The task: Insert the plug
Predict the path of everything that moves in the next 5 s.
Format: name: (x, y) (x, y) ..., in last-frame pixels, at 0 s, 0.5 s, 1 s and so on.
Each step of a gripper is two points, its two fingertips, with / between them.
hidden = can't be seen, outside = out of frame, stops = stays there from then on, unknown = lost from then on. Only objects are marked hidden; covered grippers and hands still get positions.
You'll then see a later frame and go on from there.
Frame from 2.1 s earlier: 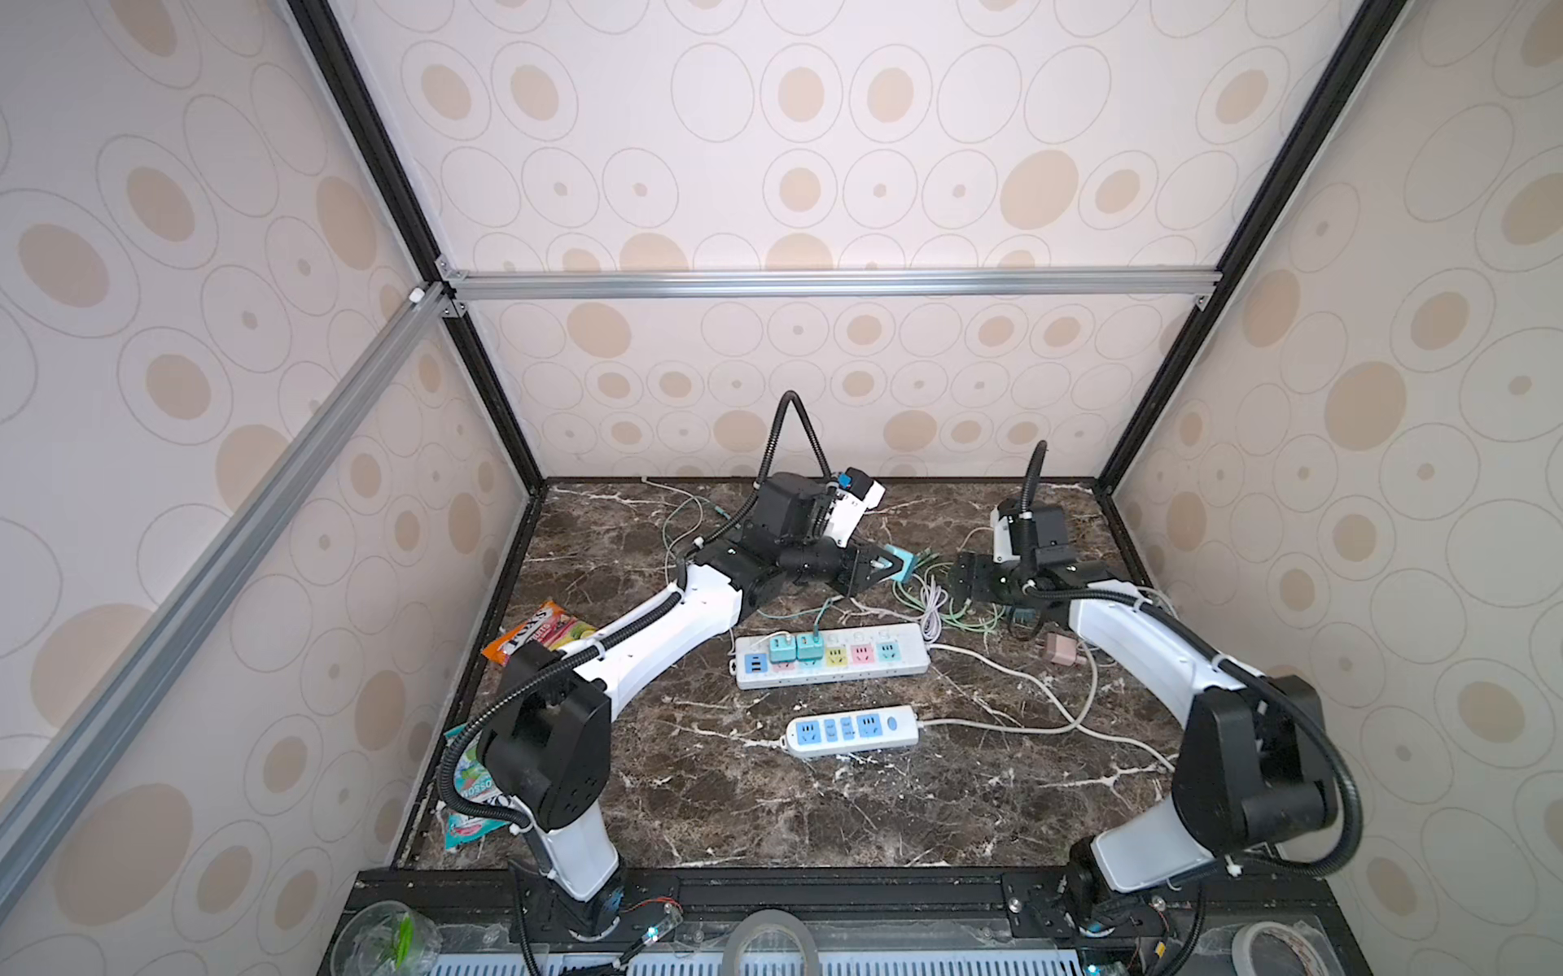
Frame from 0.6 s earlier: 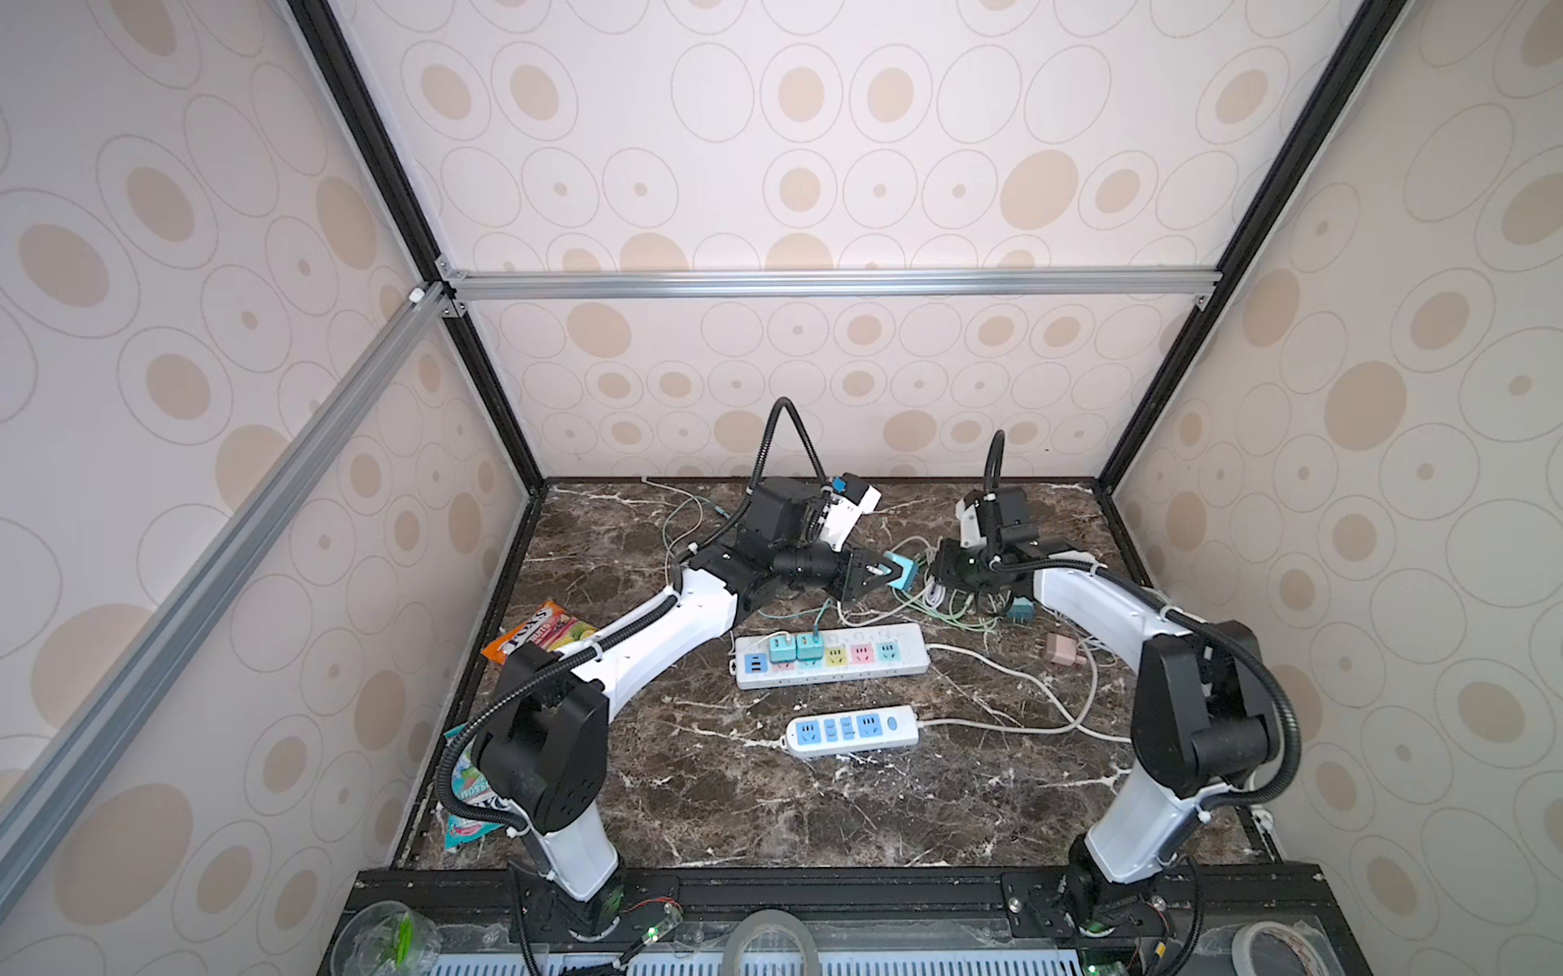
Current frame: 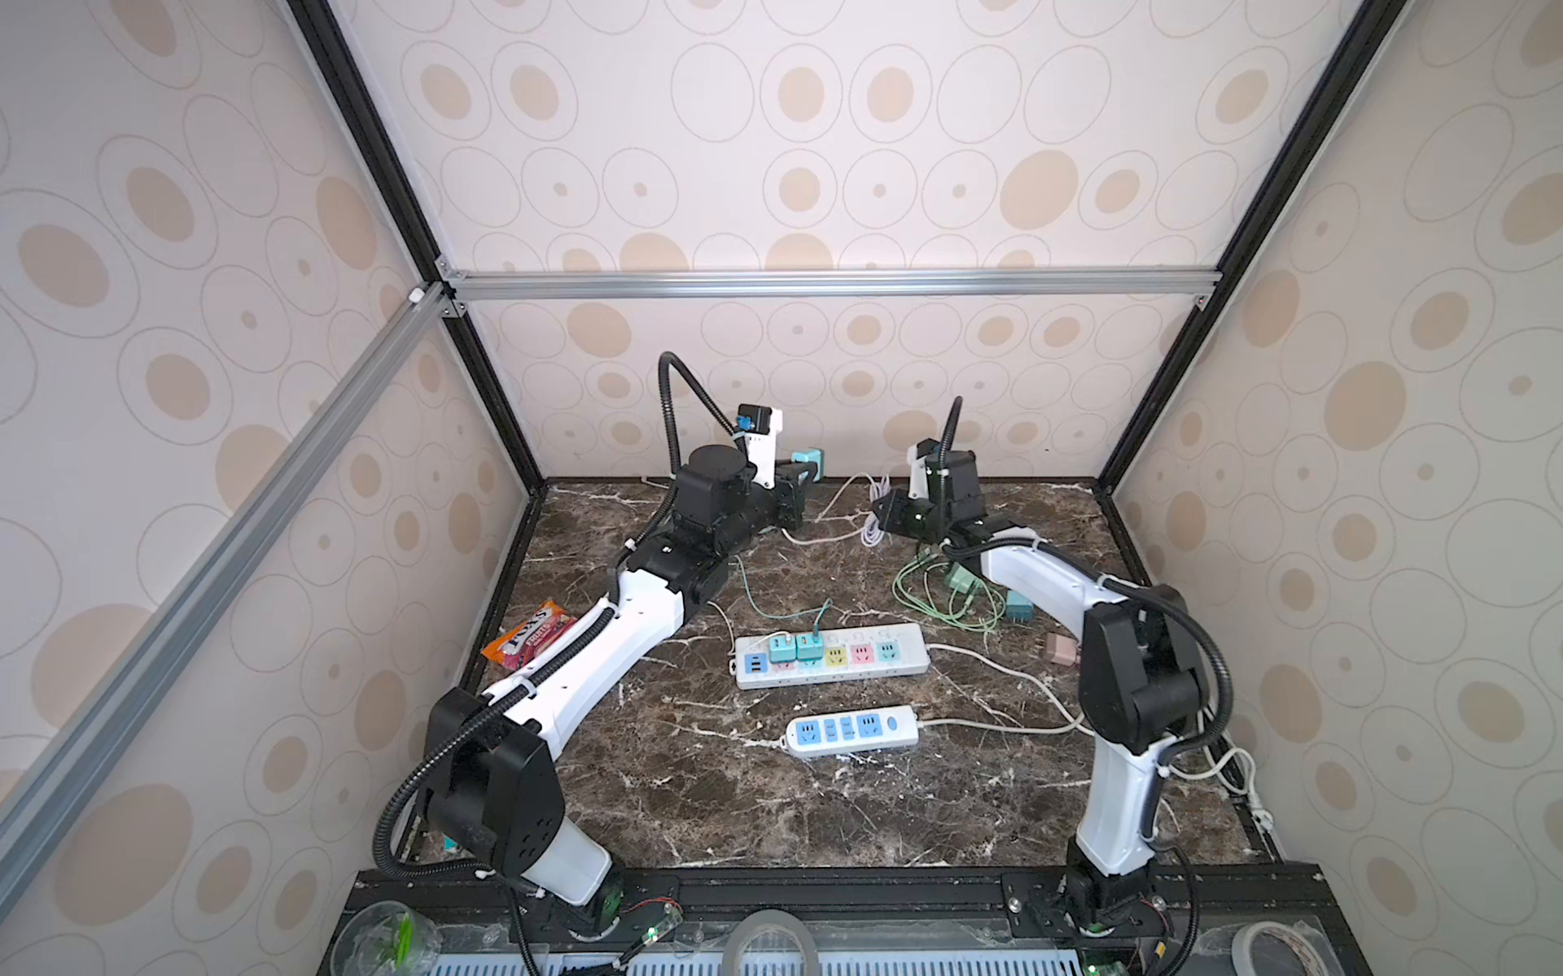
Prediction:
teal charger plug: (806, 464) (757, 447) (834, 491) hidden hidden hidden hidden hidden hidden (830, 644) (833, 642)
coiled white cable: (877, 512) (808, 539) (798, 558) hidden hidden hidden hidden hidden hidden hidden hidden
left gripper: (813, 471)/(799, 466) (769, 454)/(747, 451) (843, 501)/(827, 490) (885, 578)/(876, 566) (866, 627)/(863, 614) (851, 639)/(850, 625) (840, 644)/(840, 630) stops
right gripper: (872, 512)/(874, 503) (811, 510)/(813, 498) (892, 553)/(899, 526) (924, 587)/(931, 561) (938, 597)/(945, 570) (947, 596)/(954, 568) stops

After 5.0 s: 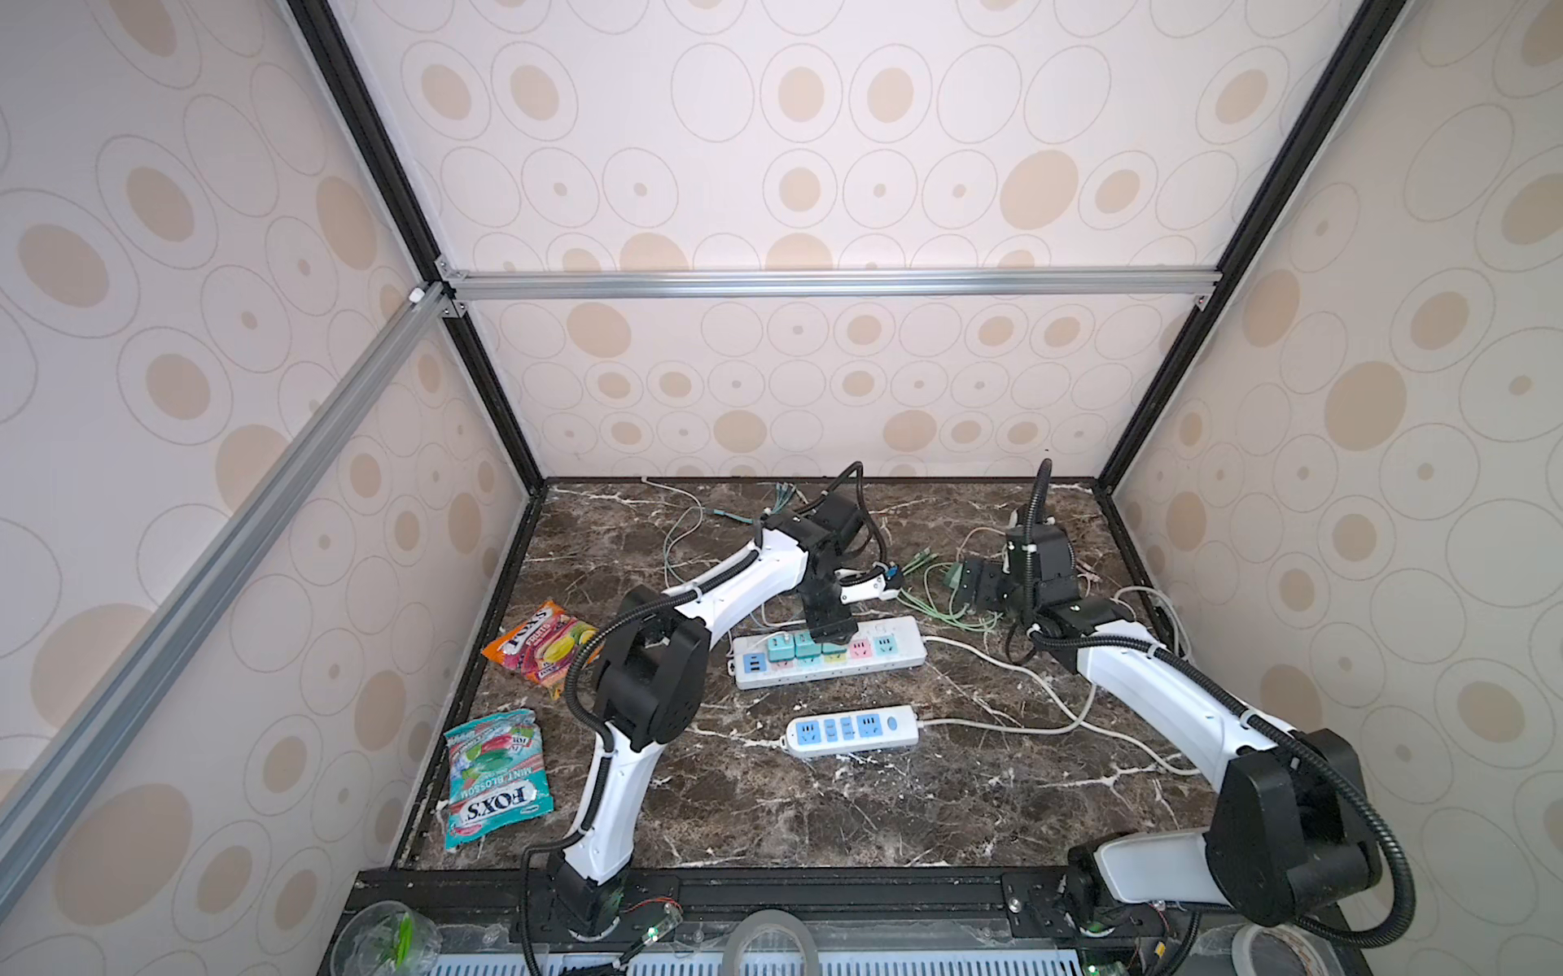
left gripper: (835, 644)/(835, 630) (864, 615)/(840, 600) (841, 591)/(816, 574) (836, 578)/(808, 564) (833, 573)/(806, 561) (831, 573)/(804, 561) (825, 578)/(799, 566) (823, 581)/(796, 569) (823, 581)/(796, 569) (831, 580)/(806, 567) (865, 584)/(851, 563)
right gripper: (957, 593)/(965, 564) (940, 608)/(947, 581) (912, 616)/(922, 591) (888, 621)/(900, 598) (881, 622)/(891, 600) (954, 609)/(964, 583) (989, 612)/(996, 590) (987, 612)/(996, 595) (992, 612)/(999, 598) (997, 611)/(1005, 597) (958, 600)/(968, 586)

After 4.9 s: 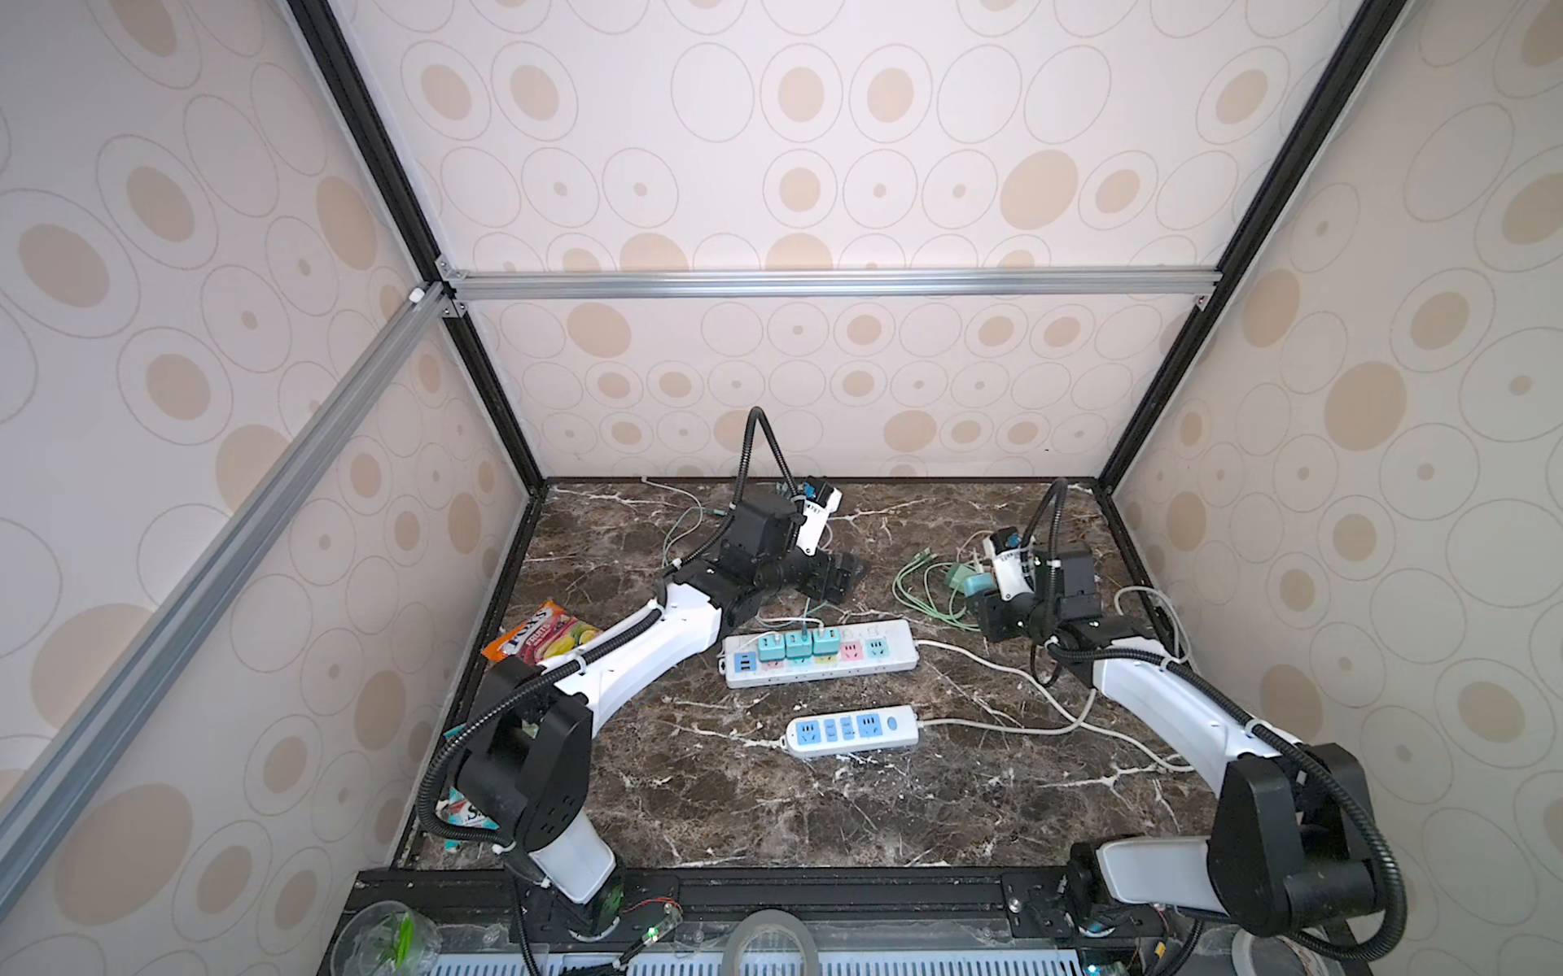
teal charger plug: (979, 583) (906, 598) (883, 600) (874, 599) (875, 595) (877, 591) (877, 593) (876, 594) (872, 598) hidden hidden
left gripper: (862, 578)/(847, 559) (874, 605)/(867, 581) (878, 609)/(872, 584) (878, 607)/(874, 587) (878, 602)/(875, 586) (879, 596)/(877, 583) (877, 600)/(877, 586) (876, 601)/(876, 587) (870, 611)/(872, 596) (861, 636)/(861, 621) (855, 643)/(855, 628)
right gripper: (972, 598)/(982, 583) (901, 608)/(913, 595) (880, 608)/(891, 595) (873, 609)/(885, 592) (929, 601)/(945, 578) (1019, 587)/(1041, 558) (996, 582)/(1020, 555) (952, 561)/(973, 540) (952, 522)/(958, 513) (957, 447)/(960, 439) (947, 458)/(949, 451)

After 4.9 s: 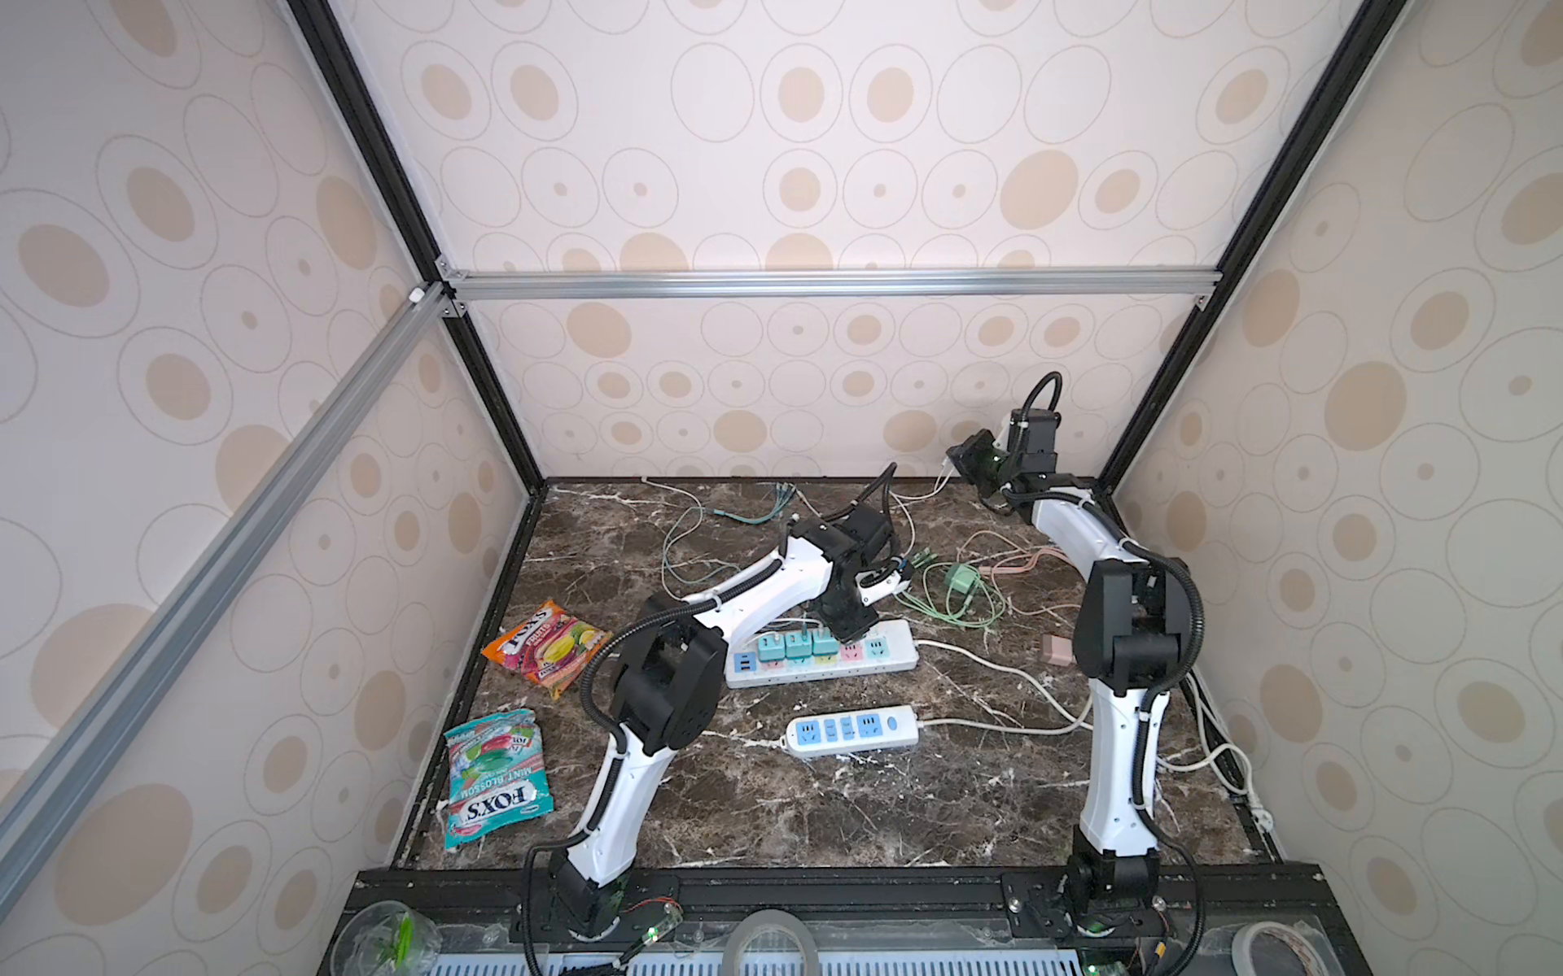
left gripper: (855, 642)/(855, 627) (856, 647)/(856, 631) (856, 649)/(856, 632) (852, 649)/(852, 632) (846, 649)/(848, 632) (843, 649)/(845, 632) (857, 647)/(856, 627) (859, 635)/(849, 616) (817, 639)/(797, 621) (776, 642)/(750, 626) (757, 657)/(732, 640)
right gripper: (947, 456)/(950, 449) (944, 467)/(947, 459) (941, 474)/(944, 467) (940, 480)/(943, 473) (938, 485)/(941, 478) (936, 489)/(938, 482) (930, 489)/(932, 482) (903, 484)/(906, 477) (873, 496)/(881, 479) (891, 514)/(903, 490) (936, 587)/(946, 562)

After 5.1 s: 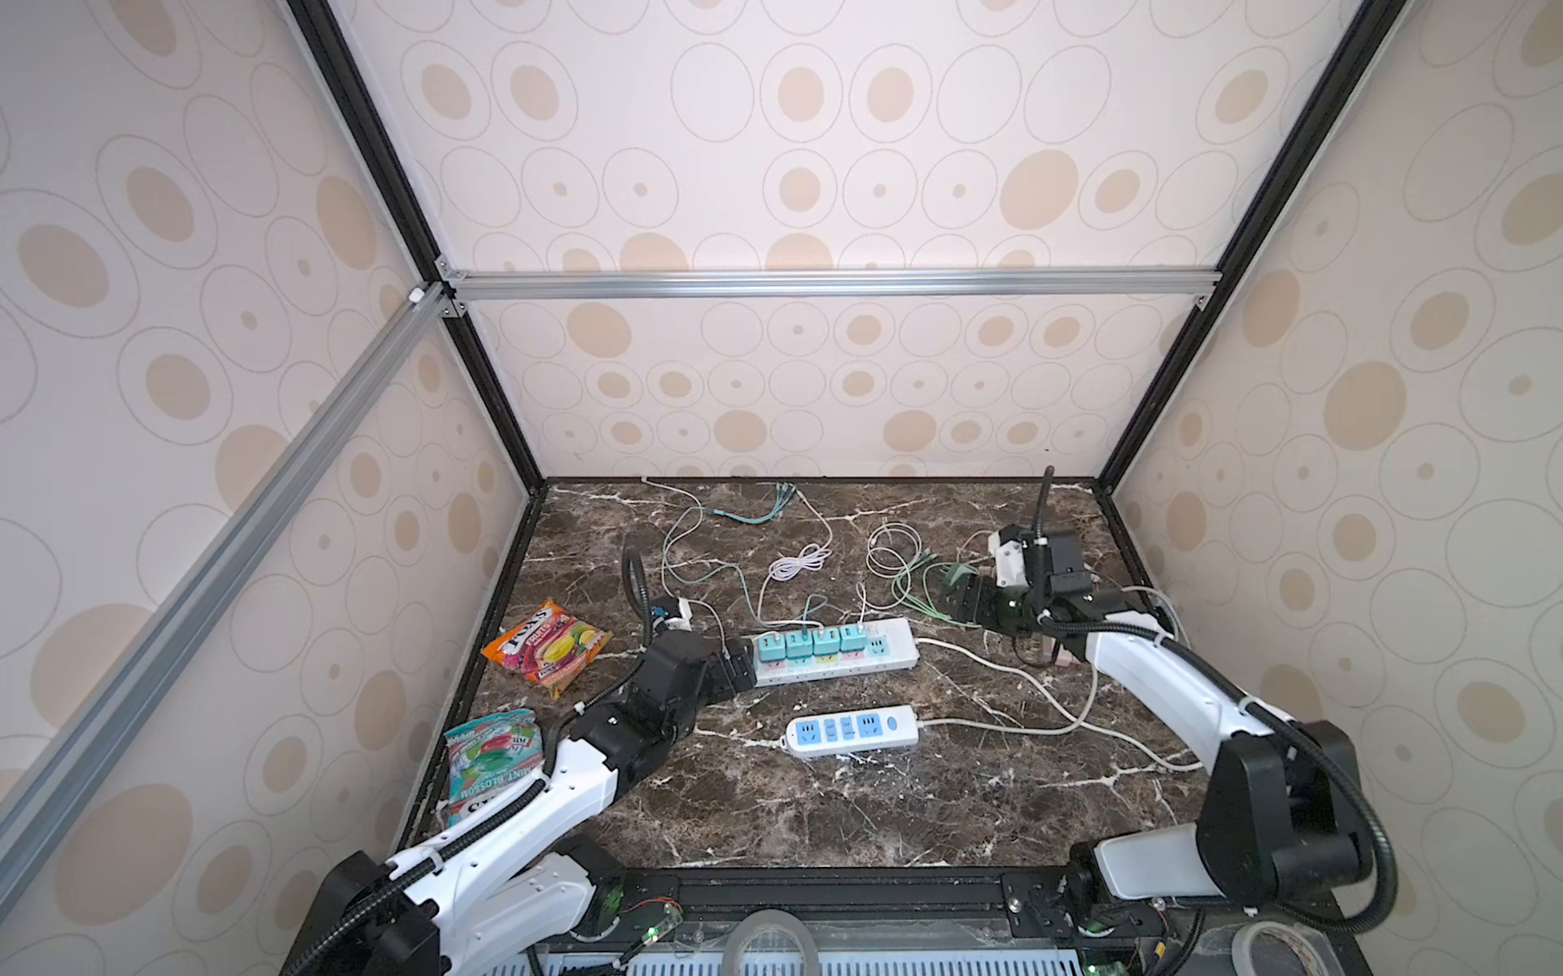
teal charger plug: (825, 642) (825, 642) (825, 642) (811, 605) (806, 576) stops
teal charger plug: (852, 639) (852, 639) (852, 639) (838, 603) (831, 576) stops
large power strip with colourful sockets: (821, 651) (821, 651) (821, 651) (806, 617) (802, 589) stops
left gripper: (755, 661)/(730, 644) (759, 678)/(735, 659) (764, 678)/(738, 656) (762, 640)/(736, 618) (772, 609)/(745, 589) (770, 610)/(743, 591) (755, 628)/(728, 607) stops
right gripper: (945, 605)/(955, 581) (909, 651)/(926, 627) (896, 651)/(916, 627) (880, 623)/(899, 601) (873, 598)/(890, 576) (878, 601)/(895, 579) (873, 662)/(906, 675) (862, 735)/(901, 734) (874, 737)/(887, 706) (888, 729)/(894, 692) (899, 727)/(904, 689)

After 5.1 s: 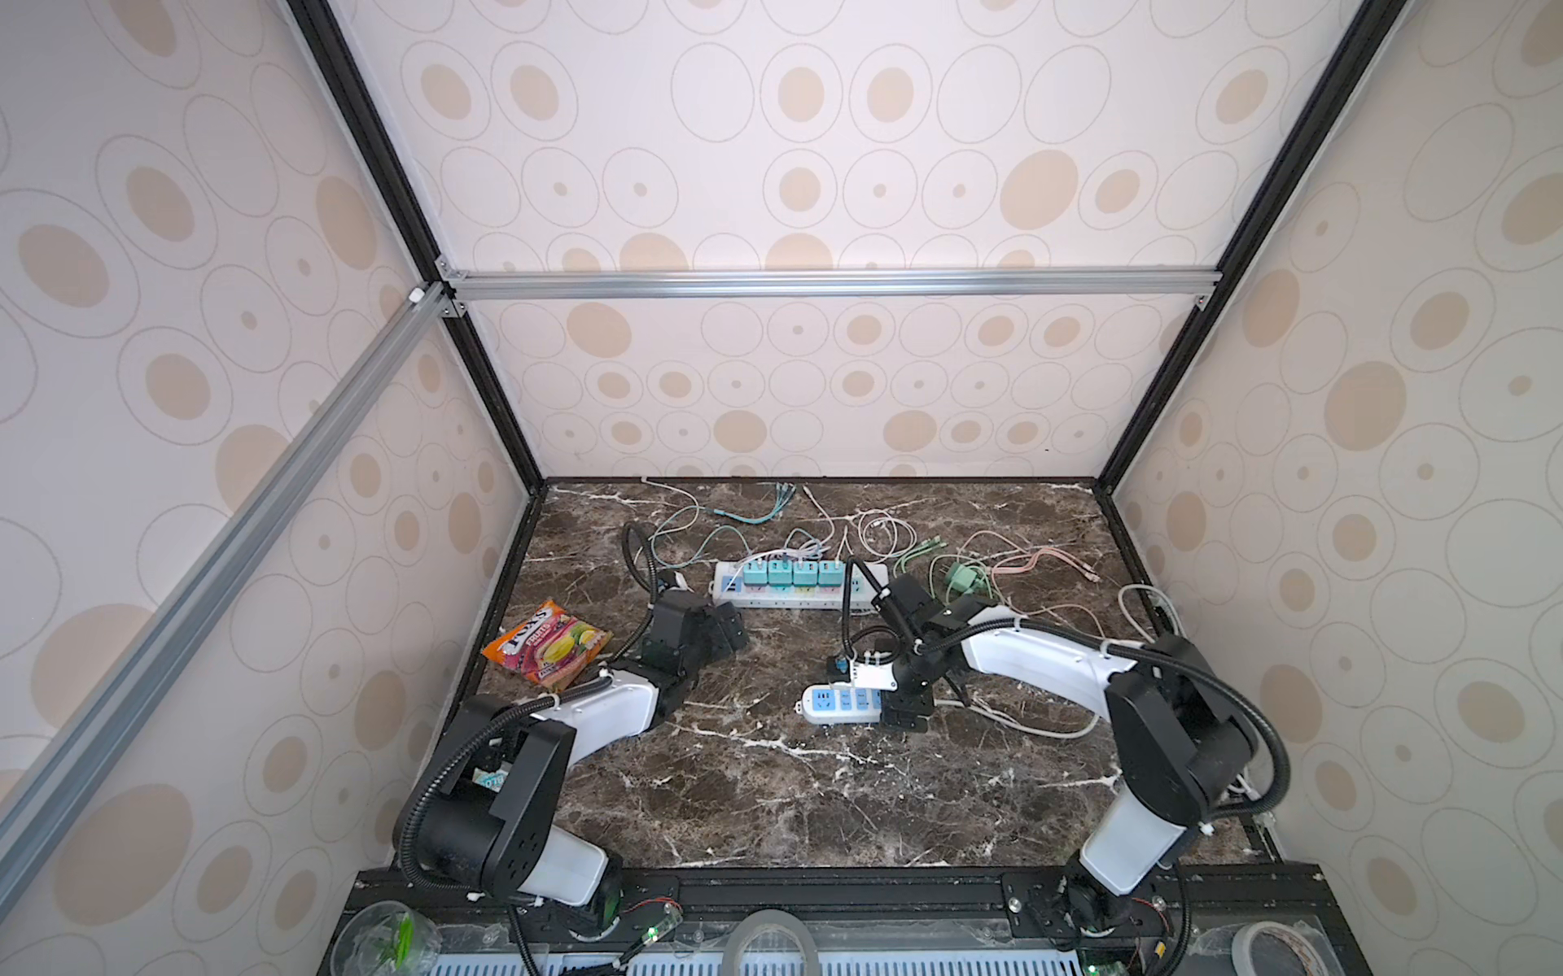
small power strip with blue sockets: (867, 703) (867, 703) (867, 703) (867, 703) (867, 703) (867, 703) (867, 703) (877, 692) (889, 678) stops
left gripper: (745, 625)/(718, 605) (765, 625)/(740, 605) (767, 625)/(743, 605) (769, 623)/(744, 603) (769, 622)/(745, 603) (769, 622)/(745, 603) (771, 620)/(747, 601) (813, 635)/(799, 611) (864, 654)/(864, 625) (883, 731)/(909, 704) (861, 756)/(889, 734)
right gripper: (901, 727)/(906, 688) (956, 630)/(965, 599) (1041, 645)/(1028, 592) (1056, 664)/(1040, 617) (1053, 664)/(1042, 628) (1057, 666)/(1049, 637) (1061, 643)/(1052, 620) (1045, 608)/(1038, 590) (1023, 571)/(1021, 559) (1018, 565)/(1019, 553) (1034, 537)/(1042, 525)

